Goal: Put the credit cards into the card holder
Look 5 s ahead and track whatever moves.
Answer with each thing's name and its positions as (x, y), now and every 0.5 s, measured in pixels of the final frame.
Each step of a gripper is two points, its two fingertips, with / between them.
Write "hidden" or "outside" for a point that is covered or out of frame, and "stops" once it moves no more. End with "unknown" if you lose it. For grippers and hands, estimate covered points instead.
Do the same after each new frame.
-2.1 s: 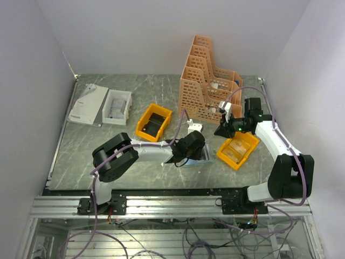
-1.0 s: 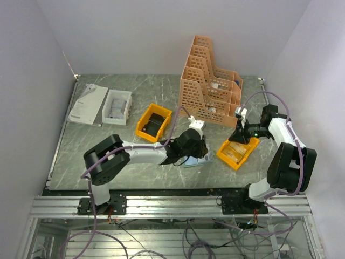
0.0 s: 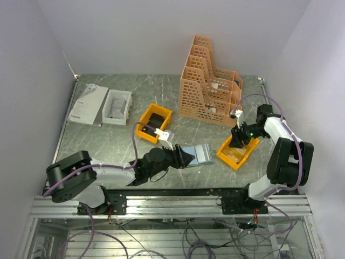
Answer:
robot's left gripper: (188, 155)/(194, 156) (217, 163)/(220, 163) (223, 167)/(226, 167) (224, 167)/(227, 167) (223, 167)/(227, 168) (222, 166)/(226, 166) stops
robot's right gripper: (229, 146)/(232, 141) (230, 149)/(234, 145) (230, 151)/(233, 148) (230, 152)/(232, 150) (230, 151)/(230, 150) (228, 154)/(229, 152) (229, 154)/(229, 153) (229, 154)/(230, 152) (229, 155)/(229, 154) (231, 150)/(233, 147) (229, 151)/(231, 148)

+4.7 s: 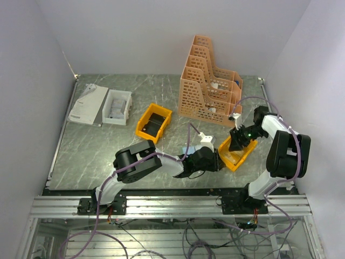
robot's right gripper: (229, 150)/(232, 146) (229, 153)/(231, 151) (229, 153)/(230, 151) (227, 154)/(227, 153) (227, 155)/(228, 153) (226, 157)/(227, 155) (227, 156)/(227, 155) (227, 155)/(227, 154) (229, 152)/(229, 151) stops

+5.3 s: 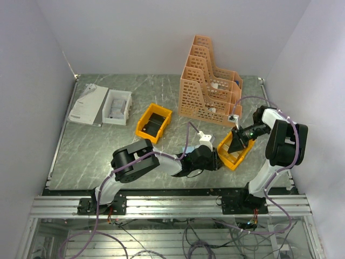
orange credit card: (234, 148) (234, 147) (235, 140) (231, 127) (221, 120) (211, 124) (205, 129) (202, 131) (198, 137) (193, 144) (189, 152)
robot's left gripper: (220, 163)/(223, 164) (220, 163)/(223, 164) (217, 162)/(221, 162) (205, 149)/(212, 152) (191, 138)/(200, 141) (194, 131)/(200, 131) (197, 127)/(198, 127) (199, 129)/(199, 129) (185, 144)/(185, 144) (184, 153)/(184, 153) (184, 152)/(184, 152)
robot's right gripper: (228, 152)/(229, 151) (230, 149)/(230, 149) (237, 139)/(237, 138) (232, 122)/(232, 122) (219, 119)/(218, 119) (211, 121)/(211, 121) (205, 126)/(205, 127) (205, 129)/(204, 130) (207, 132)/(209, 123) (206, 155)/(205, 150) (209, 158)/(208, 154)

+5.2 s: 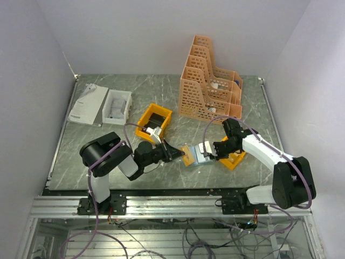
yellow bin with orange cards: (233, 148) (233, 147) (238, 143) stops
robot's right gripper: (211, 158)/(210, 156) (215, 160)/(215, 159) (216, 153)/(216, 152) (211, 154)/(211, 148) (207, 153)/(209, 144) stops

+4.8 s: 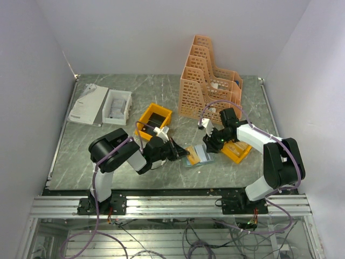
orange credit card: (192, 155) (192, 155) (192, 154) (193, 153) (194, 154) (195, 154) (195, 155) (196, 155) (197, 155) (199, 155) (200, 154)
robot's left gripper: (189, 153)/(189, 153) (189, 153)/(189, 153) (188, 152)/(188, 152) (189, 150)/(189, 150) (189, 152)/(189, 152) (191, 153)/(191, 153) (192, 154)/(192, 154) (192, 153)/(192, 153) (193, 153)/(193, 153) (195, 153)/(195, 153) (195, 153)/(196, 153)

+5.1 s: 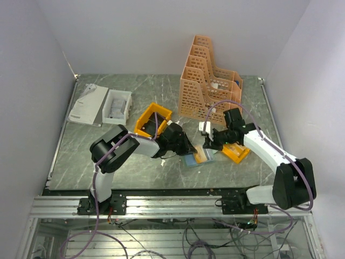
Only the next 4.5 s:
robot's right gripper: (203, 148)/(203, 147) (191, 165)/(191, 165) (192, 160)/(192, 159) (195, 156)/(195, 155) (199, 153)/(199, 153) (201, 148)/(201, 148) (209, 147)/(209, 147) (209, 149)/(209, 149) (213, 145)/(213, 143) (206, 143)/(209, 139)

